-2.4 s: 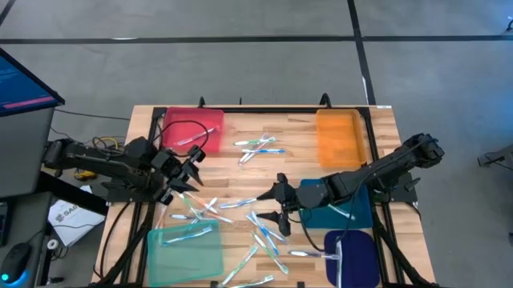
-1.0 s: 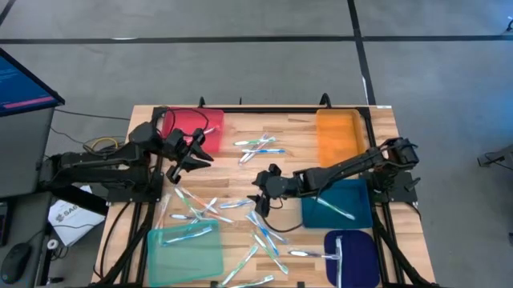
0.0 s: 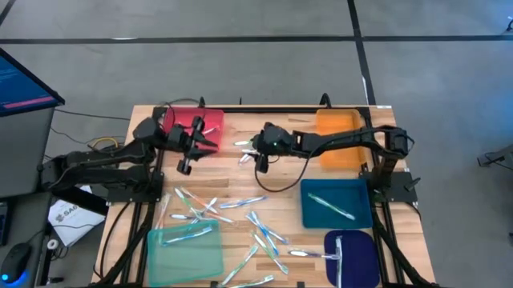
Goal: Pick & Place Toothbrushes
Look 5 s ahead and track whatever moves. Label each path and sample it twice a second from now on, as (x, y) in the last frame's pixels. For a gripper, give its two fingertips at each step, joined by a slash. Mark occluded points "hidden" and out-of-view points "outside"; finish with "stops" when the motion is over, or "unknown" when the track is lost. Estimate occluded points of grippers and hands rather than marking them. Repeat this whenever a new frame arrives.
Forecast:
robot's right gripper: (247, 154)/(250, 141) (253, 162)/(254, 150) (249, 167)/(249, 156) (252, 150)/(257, 139) (261, 149)/(264, 143) (265, 149)/(266, 147) (261, 144)/(261, 144) (265, 140)/(265, 140) (261, 143)/(261, 143) (263, 145)/(263, 145) (263, 154)/(263, 154)

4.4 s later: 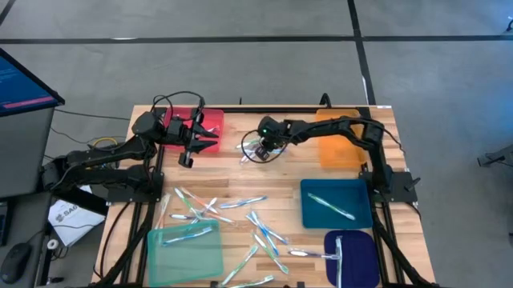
orange toothbrush: (258, 150) (257, 155) (258, 156) (258, 158) (258, 158) (258, 158) (258, 160) (257, 164) (257, 168) stops
blue toothbrush: (265, 152) (264, 158) (265, 159) (266, 161) (266, 162) (266, 162) (266, 164) (264, 168) (263, 172) stops
green toothbrush: (255, 142) (251, 146) (251, 147) stops
purple toothbrush: (255, 148) (253, 151) (253, 152) (253, 152) (253, 153) (253, 153) (252, 154) (251, 157) stops
robot's right gripper: (264, 144)/(264, 144) (262, 152)/(262, 152) (260, 156)/(260, 156) (253, 160)/(253, 160) (256, 150)/(256, 150) (255, 155)/(255, 155) (253, 160)/(253, 160) (250, 171)/(250, 171) (247, 180)/(247, 180) (251, 173)/(251, 173) (266, 170)/(265, 168)

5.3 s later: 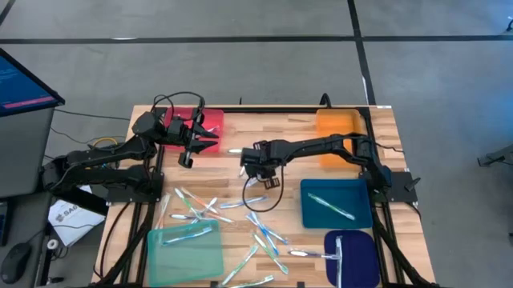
orange toothbrush: (262, 169) (263, 169) (263, 169) (263, 169) (263, 169) (261, 167) (258, 165) (258, 164) (258, 163) (260, 155) (278, 144)
robot's right gripper: (263, 169)/(261, 163) (265, 165)/(262, 156) (262, 166)/(260, 159) (262, 167)/(259, 159) (262, 168)/(260, 160) (265, 172)/(262, 165) (266, 172)/(265, 172) (264, 173)/(264, 172) (263, 164)/(263, 163) (263, 156)/(263, 155) (281, 148)/(281, 148)

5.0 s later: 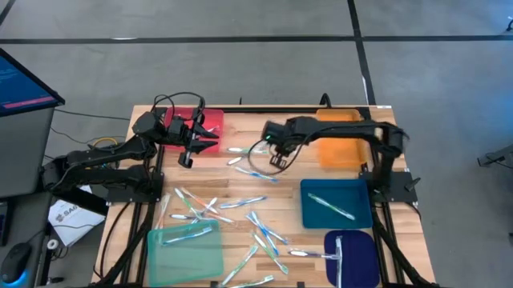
orange toothbrush: (278, 144) (325, 133) (333, 138) (344, 142) (354, 142) (351, 142) stops
robot's left gripper: (219, 137)/(218, 142) (219, 137)/(218, 142) (219, 140)/(218, 144) (219, 152)/(217, 156) (219, 158)/(216, 163) (218, 164)/(215, 169) (217, 164)/(215, 169) (211, 173)/(208, 178) (209, 174)/(206, 179) (187, 192)/(182, 195) (187, 196)/(182, 198)
robot's right gripper: (281, 148)/(281, 148) (323, 130)/(323, 130) (333, 137)/(333, 137) (345, 142)/(345, 142) (353, 143)/(356, 143) (345, 136)/(354, 135) (318, 122)/(326, 119) (285, 157)/(290, 149) (275, 164)/(280, 155) (265, 184)/(267, 174) (259, 172)/(262, 165)

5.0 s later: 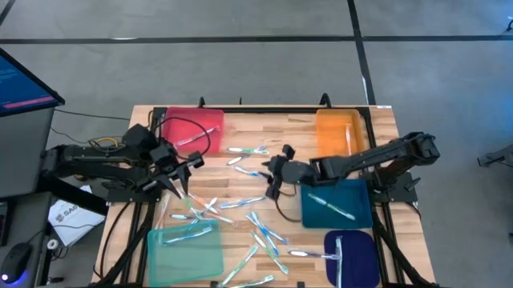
robot's right gripper: (259, 172)/(262, 165) (270, 171)/(273, 165) (261, 173)/(263, 167) (256, 178)/(259, 170) (257, 184)/(259, 177) (258, 185)/(260, 177) (251, 188)/(255, 173) (250, 184)/(254, 170) (250, 186)/(252, 171) (252, 189)/(255, 174) (257, 191)/(261, 177)

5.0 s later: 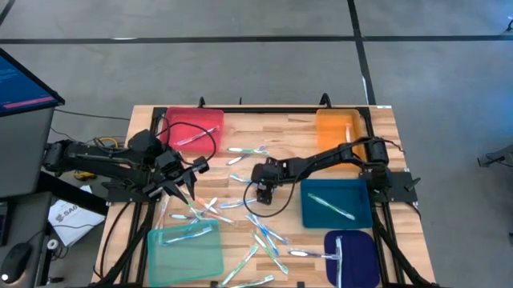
blue toothbrush: (252, 182) (251, 182) (250, 181) (245, 173) (258, 152) (256, 149) (236, 155) (232, 157) (231, 155) (230, 155) (230, 159)
robot's left gripper: (194, 200)/(189, 203) (194, 200)/(189, 203) (194, 200)/(189, 203) (194, 200)/(189, 203) (203, 195)/(198, 198) (229, 156)/(228, 161) (230, 143)/(230, 155) (231, 151)/(230, 165) (240, 153)/(238, 166) (239, 155)/(238, 166) (239, 160)/(239, 161)
robot's right gripper: (257, 191)/(261, 177) (258, 188)/(261, 181) (256, 185)/(256, 183) (250, 174)/(250, 174) (264, 156)/(264, 155) (257, 147)/(257, 147) (238, 163)/(238, 162) stops

